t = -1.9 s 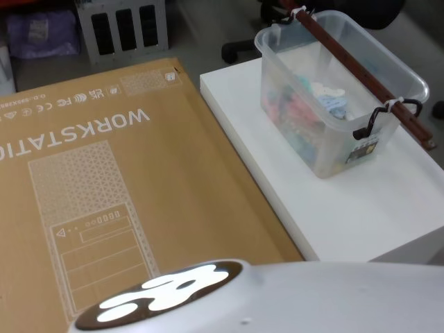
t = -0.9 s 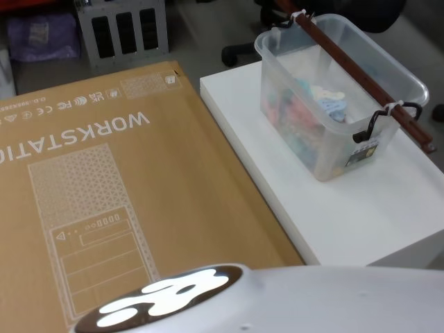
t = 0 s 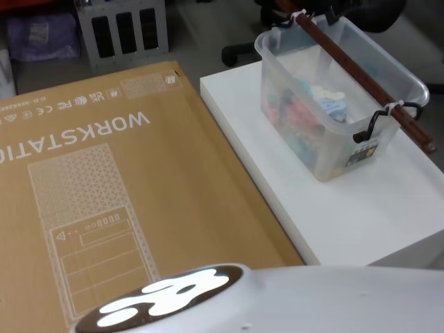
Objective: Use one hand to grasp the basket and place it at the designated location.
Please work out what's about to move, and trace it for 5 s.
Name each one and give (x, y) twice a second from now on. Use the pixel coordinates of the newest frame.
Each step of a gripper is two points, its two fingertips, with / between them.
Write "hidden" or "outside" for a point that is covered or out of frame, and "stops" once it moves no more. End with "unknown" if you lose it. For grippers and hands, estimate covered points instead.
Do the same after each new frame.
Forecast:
clear plastic basket with wooden handle: (338, 95) (338, 95) (338, 95) (340, 94) (341, 93) (341, 93) (341, 88) (340, 77) (338, 63) (322, 53) (291, 62)
robot's right gripper: (355, 40)/outside (349, 56)/(330, 11) (343, 75)/(323, 35) (344, 78)/(324, 39) (341, 74)/(326, 45) (337, 64)/(331, 53) (337, 59)/(332, 50) (339, 45)/(334, 35) (339, 26)/(334, 15) (325, 15)/(319, 4) (303, 13)/(295, 3)

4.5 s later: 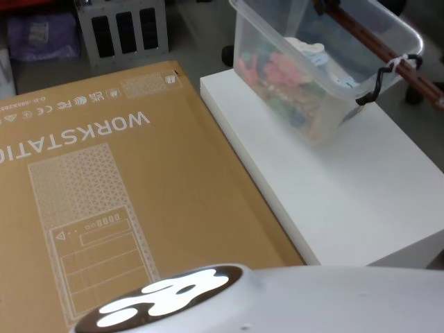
clear plastic basket with wooden handle: (322, 53) (291, 62) (260, 70) (232, 81) (203, 107) (185, 144) (163, 182) (149, 185) (155, 200) (157, 209) (157, 214)
robot's right gripper: (325, 15)/(319, 4) (303, 13)/(295, 3) (268, 28)/(258, 18) (234, 55)/(222, 47) (206, 87)/(193, 82) (190, 120)/(176, 117) (170, 156)/(156, 157) (154, 162)/(140, 162) (156, 175)/(143, 176) (159, 188)/(146, 188) (159, 193)/(146, 194)

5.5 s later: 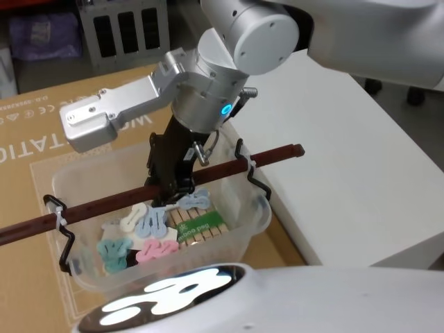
robot's right gripper: (162, 197)/(148, 198) (173, 197)/(135, 200) (178, 184)/(125, 186) (179, 161)/(125, 156) (180, 145)/(125, 136) (180, 156)/(126, 150) (182, 173)/(129, 171) (187, 183)/(136, 184) (191, 188)/(140, 190) (193, 192)/(143, 196) (182, 192)/(151, 194)

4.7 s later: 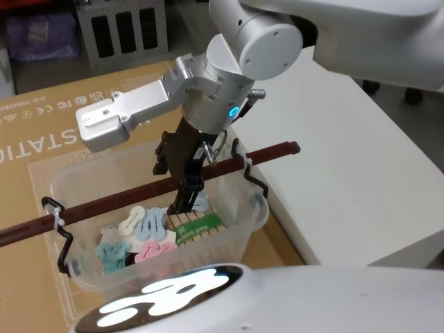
clear plastic basket with wooden handle: (160, 218) (158, 216) (157, 212) (157, 198) (155, 179) (168, 148) (181, 118) (202, 97) (224, 79) (252, 65) (283, 55)
robot's right gripper: (190, 192)/(145, 196) (177, 191)/(155, 192) (172, 188)/(159, 188) (167, 178)/(154, 178) (165, 161)/(151, 159) (171, 129)/(157, 124) (191, 95)/(179, 88) (214, 64)/(203, 55) (234, 44)/(224, 34) (260, 26)/(252, 14) (294, 15)/(287, 3)

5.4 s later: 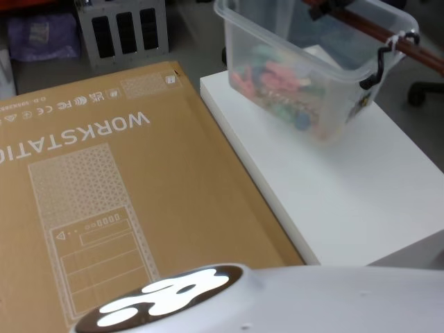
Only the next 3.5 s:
clear plastic basket with wooden handle: (312, 52) (342, 64) (352, 80) (352, 89) (352, 98) (352, 101) stops
robot's right gripper: (319, 19)/(313, 7) (348, 31)/(343, 20) (354, 54)/(350, 42) (355, 71)/(351, 59) (353, 81)/(349, 70) (352, 89)/(344, 69) (358, 82)/(344, 40) (366, 62)/(353, 13)

